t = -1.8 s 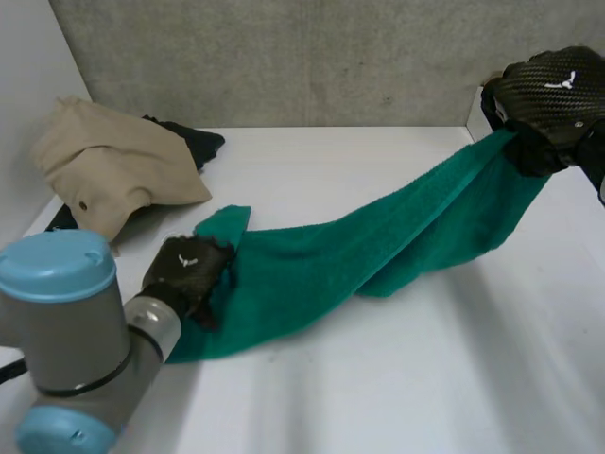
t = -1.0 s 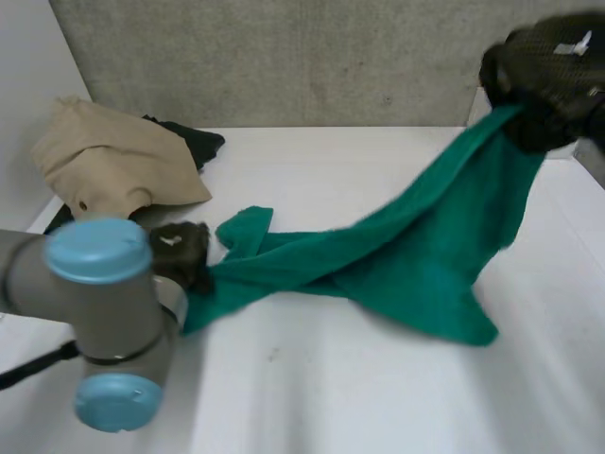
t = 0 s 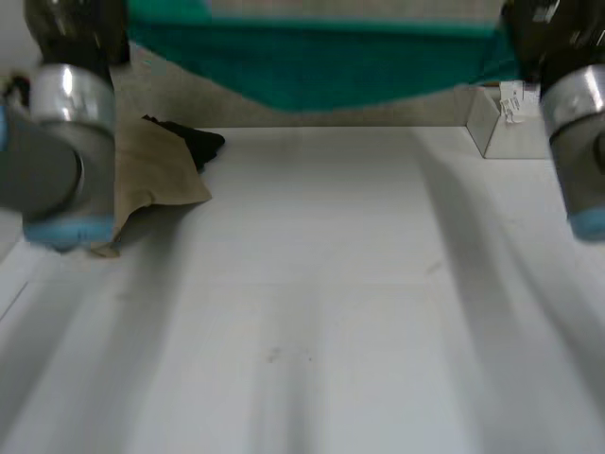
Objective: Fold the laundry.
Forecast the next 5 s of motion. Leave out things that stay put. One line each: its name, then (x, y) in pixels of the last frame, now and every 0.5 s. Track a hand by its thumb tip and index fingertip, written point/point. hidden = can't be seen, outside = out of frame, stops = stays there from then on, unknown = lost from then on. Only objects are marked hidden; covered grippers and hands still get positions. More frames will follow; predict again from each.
green towel: (317, 52) (320, 107) (323, 161) (326, 216) (330, 264) (335, 312) (354, 274) (338, 257) (338, 257) (342, 263) (345, 269)
left robot hand: (123, 59)/(128, 28) (132, 135)/(142, 100) (142, 211)/(156, 172) (151, 287)/(170, 244) (140, 339)/(168, 293) (130, 391)/(167, 342) (184, 248)/(197, 227) (210, 222)/(224, 180) (187, 263)/(207, 194) (186, 264)/(206, 191) (184, 264)/(205, 188)
right robot hand: (518, 64)/(506, 33) (517, 133)/(503, 103) (516, 201)/(501, 174) (515, 270)/(498, 244) (545, 313)/(519, 285) (575, 356)/(539, 326) (553, 249)/(530, 223) (523, 216)/(499, 153) (529, 291)/(498, 232) (484, 282)/(444, 218) (440, 272)/(391, 203)

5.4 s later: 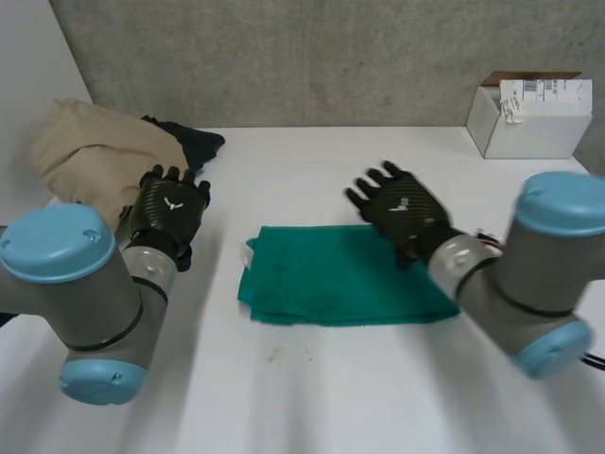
green towel: (348, 274) (350, 272) (326, 270) (325, 277) (313, 279) (313, 279) (314, 278) (466, 220) (535, 207) (575, 208) (575, 208)
left robot hand: (183, 265)/(204, 186) (182, 260)/(202, 178) (236, 265)/(257, 183) (319, 283)/(343, 204) (262, 317)/(277, 252) (258, 266)/(291, 173) (268, 295)/(309, 206) (269, 288)/(309, 199) (271, 278)/(310, 187) (274, 269)/(312, 176) (127, 180)/(141, 123)
right robot hand: (404, 264)/(348, 192) (435, 244)/(413, 214) (349, 281)/(328, 229) (405, 266)/(391, 187) (356, 300)/(331, 228) (376, 319)/(360, 233) (354, 308)/(345, 263) (496, 223)/(500, 191) outside outside (472, 285)/(427, 201)

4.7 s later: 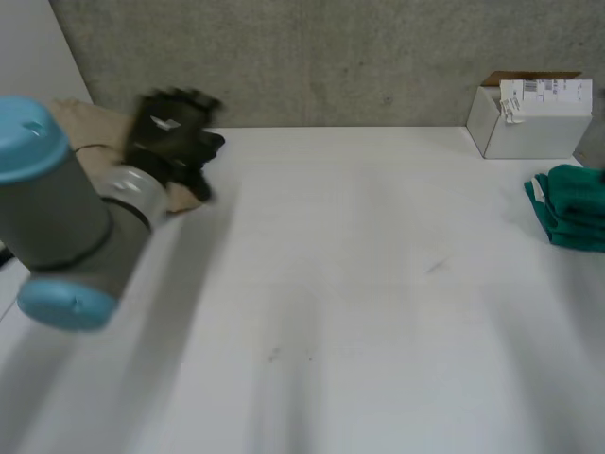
tan shorts: (111, 168) (120, 174) (395, 278) (362, 262) (330, 245) (318, 265) (317, 270) (317, 270) (322, 247) (333, 128) (338, 113)
left robot hand: (205, 197)/(218, 105) (76, 168)/(89, 134) (321, 284)/(369, 196) (269, 235)/(300, 173) (217, 187)/(231, 151) (335, 287)/(388, 222) (278, 253)/(318, 159) (193, 290)/(212, 230) (179, 244)/(199, 201) (177, 107)/(192, 81) (210, 121)/(224, 100)
right robot hand: outside (472, 285)/(427, 201) (510, 271)/(475, 186) (498, 282)/(457, 194) (485, 292)/(438, 201) (507, 271)/(467, 179) (479, 247)/(437, 153) (381, 261)/(352, 204) (412, 238)/(379, 203) (463, 107)/(443, 86) (463, 116)/(450, 100)

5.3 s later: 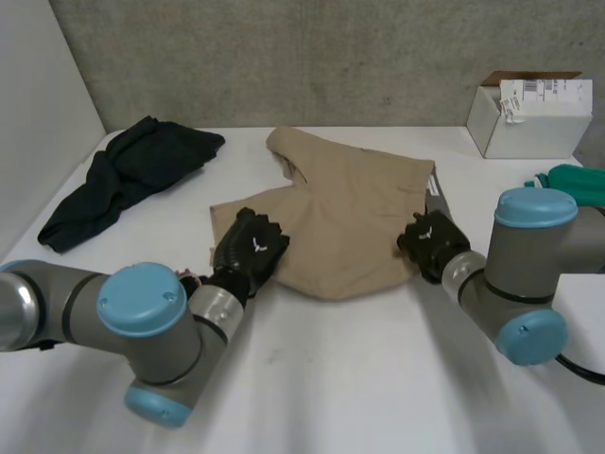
tan shorts: (334, 218) (349, 280) (347, 269) (336, 210) (345, 240) (354, 248) (323, 128) (321, 152) (329, 279) (326, 322) (326, 322)
left robot hand: (262, 282)/(285, 246) (215, 364)/(255, 312) (206, 329)/(244, 275) (222, 216)/(245, 170) (194, 267)/(224, 218) (209, 228)/(235, 185) (204, 115)/(220, 75) (195, 197)/(211, 162) (188, 336)/(220, 289) (214, 311)/(255, 261) (242, 264)/(278, 223)
right robot hand: (421, 270)/(402, 246) (461, 349)/(433, 324) (463, 322)/(436, 295) (440, 226)/(420, 196) (458, 257)/(433, 230) (465, 229)/(443, 202) (449, 131)/(430, 99) (432, 189)/(412, 160) (450, 331)/(426, 308) (466, 376)/(439, 353) (466, 371)/(438, 347)

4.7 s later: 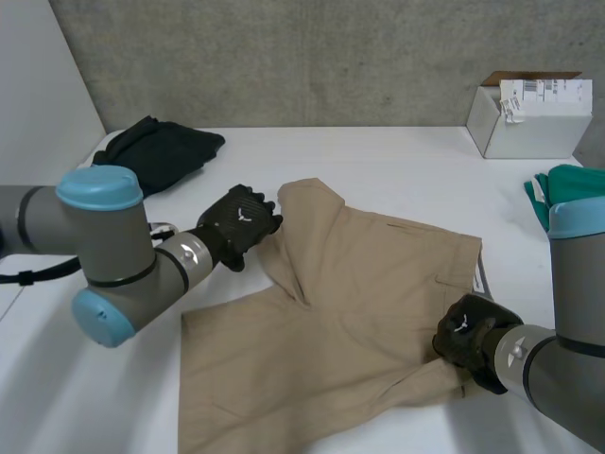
tan shorts: (326, 322) (326, 322) (327, 319) (331, 308) (336, 296) (339, 290) (343, 289) (346, 282) (353, 257) (357, 241) (358, 242)
left robot hand: (236, 267)/(278, 220) (246, 263)/(278, 224) (252, 268)/(277, 233) (243, 314)/(268, 262) (233, 359)/(258, 291) (234, 380)/(258, 311) (240, 385)/(263, 326) (246, 364)/(267, 310) (249, 239)/(266, 174) (247, 192)/(263, 115) (234, 233)/(252, 149)
right robot hand: (465, 369)/(438, 345) (466, 373)/(439, 349) (467, 371)/(440, 346) (467, 343)/(441, 317) (468, 316)/(442, 289) (468, 304)/(442, 277) (467, 304)/(442, 276) (466, 292)/(442, 261) (462, 232)/(442, 183) (467, 235)/(449, 176) (454, 282)/(434, 228)

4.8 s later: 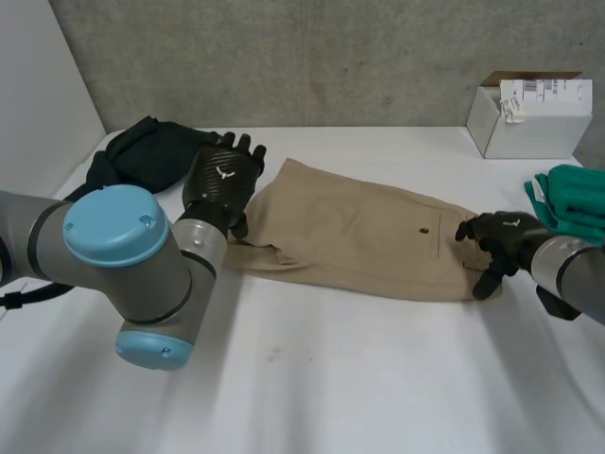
tan shorts: (357, 241) (359, 244) (361, 248) (340, 255) stops
left robot hand: (241, 234)/(260, 150) (223, 233)/(240, 146) (205, 232)/(219, 142) (217, 209)/(229, 119) (303, 257)/(331, 183) (289, 247)/(320, 163) (289, 252)/(334, 157) stops
right robot hand: (479, 293)/(459, 235) (417, 265)/(396, 219) (354, 236)/(333, 203) (349, 242)/(295, 165) (397, 265)/(381, 189) (403, 269)/(375, 188) (375, 325)/(338, 253) (373, 320)/(339, 249) (370, 304)/(339, 244) (367, 291)/(340, 241) (368, 299)/(339, 248)

